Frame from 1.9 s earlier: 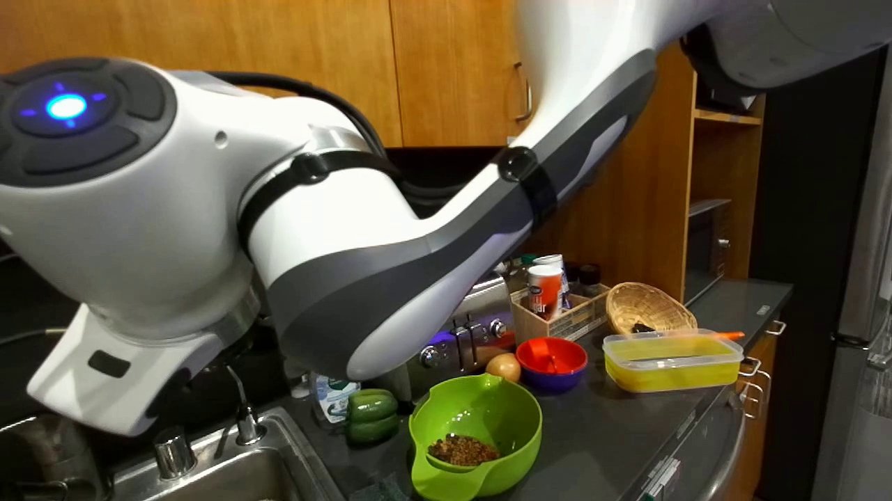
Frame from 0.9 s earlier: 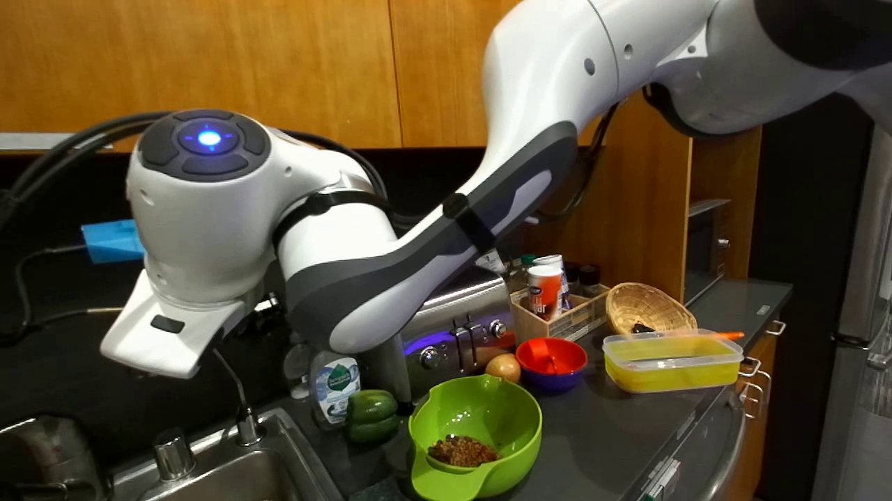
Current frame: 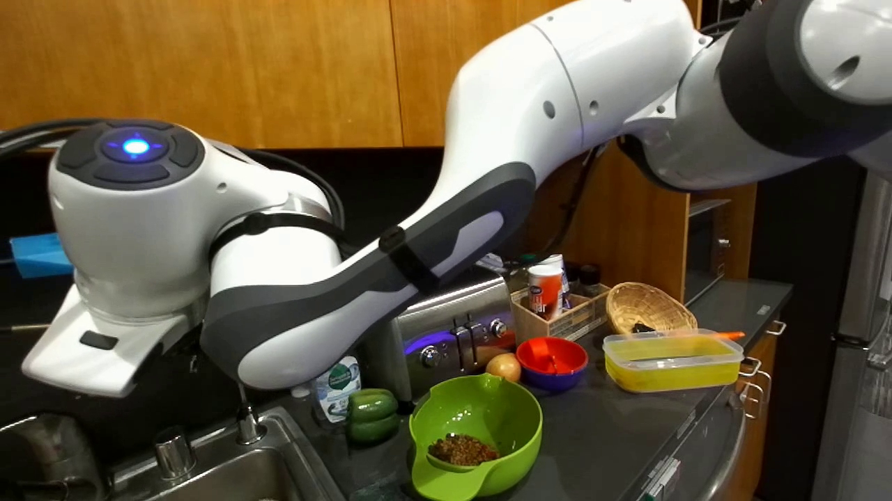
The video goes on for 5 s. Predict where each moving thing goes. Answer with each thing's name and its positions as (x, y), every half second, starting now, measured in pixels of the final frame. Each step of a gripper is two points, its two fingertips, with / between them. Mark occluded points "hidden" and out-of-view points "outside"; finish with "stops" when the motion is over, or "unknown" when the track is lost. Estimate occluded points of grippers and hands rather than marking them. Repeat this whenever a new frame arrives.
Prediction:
thin chrome gooseneck faucet: (229, 388) (229, 388) (230, 388) (233, 387) (238, 385) (242, 385) stops
gripper: (115, 390)/(204, 358) (152, 370)/(219, 345) (186, 362)/(206, 354) (196, 359)/(210, 354) (217, 353)/(228, 349) (231, 348)/(241, 343) (243, 341)/(252, 336) (248, 336)/(258, 331) (248, 339)/(265, 330) (249, 358)/(298, 336) (215, 423)/(298, 397)

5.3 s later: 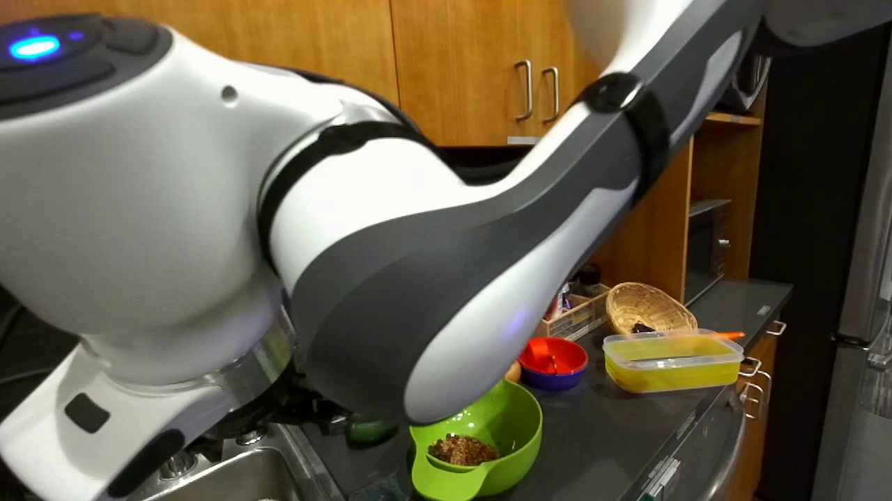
gripper: (221, 448)/(319, 424) (313, 369)/(398, 369) (371, 297)/(440, 324) (370, 240)/(434, 283) (368, 242)/(425, 291) (352, 242)/(388, 296) (360, 268)/(374, 321) (400, 247)/(392, 291) (437, 215)/(424, 253) (468, 222)/(450, 252) (515, 247)/(492, 274)

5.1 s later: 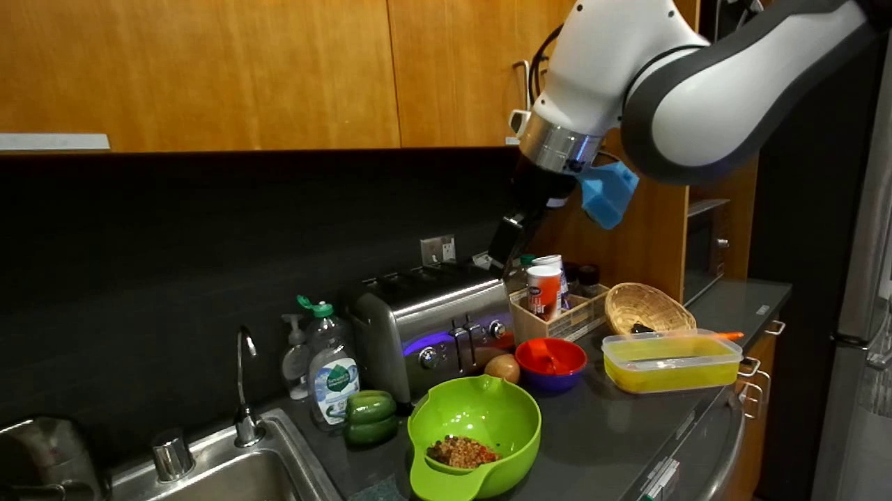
gripper: (518, 250)/(495, 276) (535, 256)/(507, 277) (536, 258)/(504, 273) (567, 263)/(536, 281) (567, 263)/(536, 283) (554, 267)/(528, 288) (572, 292)/(548, 317) (568, 308)/(547, 331) (564, 308)/(540, 333) (549, 325)/(530, 348) (538, 336)/(522, 359)

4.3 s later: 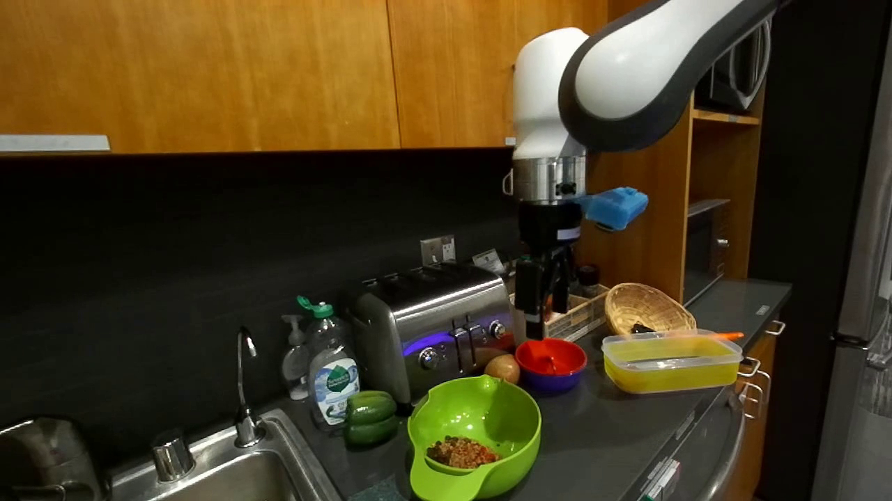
gripper: (558, 314)/(536, 338) (542, 335)/(526, 357) (535, 332)/(518, 355) (539, 316)/(521, 340) (549, 296)/(530, 324) (544, 312)/(524, 333) (548, 322)/(529, 340) (566, 319)/(544, 345) (571, 320)/(547, 347) (571, 325)/(547, 353) (574, 327)/(549, 356)

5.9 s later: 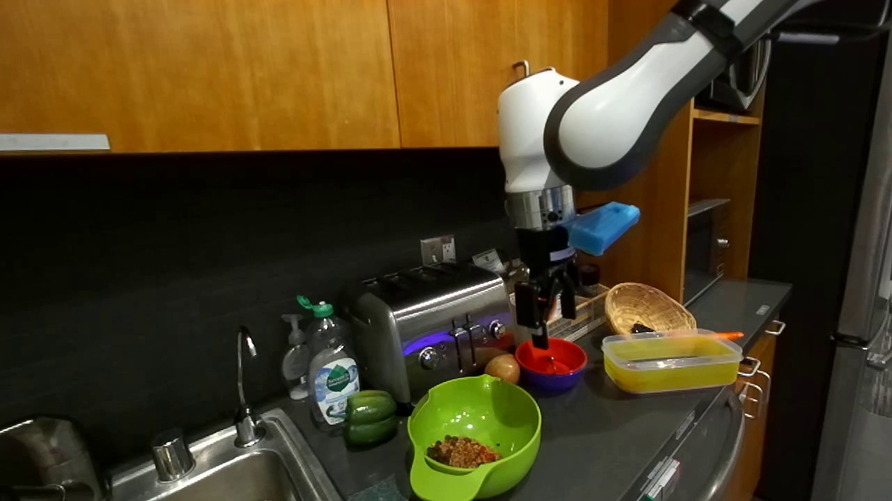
gripper: (568, 319)/(542, 347) (568, 320)/(543, 348) (574, 325)/(549, 354) (574, 326)/(549, 355) (552, 280)/(524, 303) (538, 225)/(507, 234) (511, 244)/(468, 240) (500, 295)/(453, 286) (505, 313)/(458, 310) (519, 311)/(473, 312) (522, 308)/(476, 310)

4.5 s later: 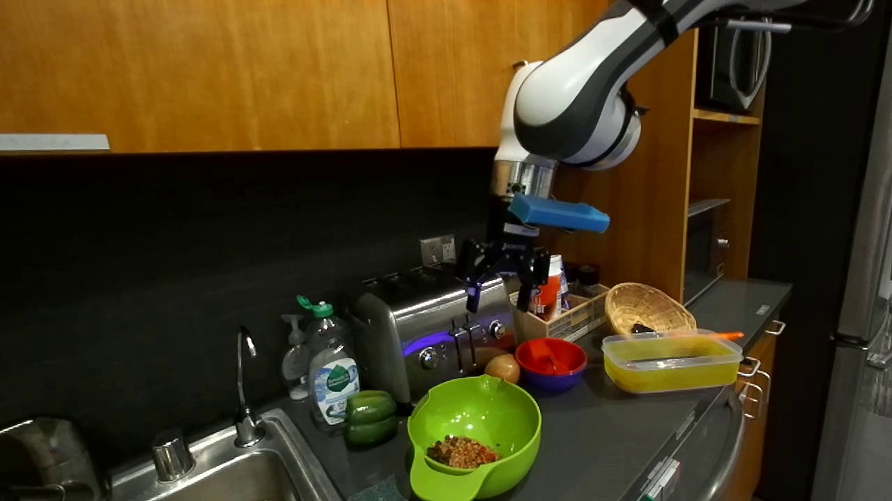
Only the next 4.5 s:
gripper: (519, 311)/(473, 312) (521, 308)/(475, 310) (530, 317)/(484, 320) (533, 343)/(486, 343) (538, 358)/(491, 356) (551, 361)/(504, 358) (561, 362)/(513, 358) (560, 358)/(512, 354) (565, 361)/(517, 357) (571, 363)/(523, 359)

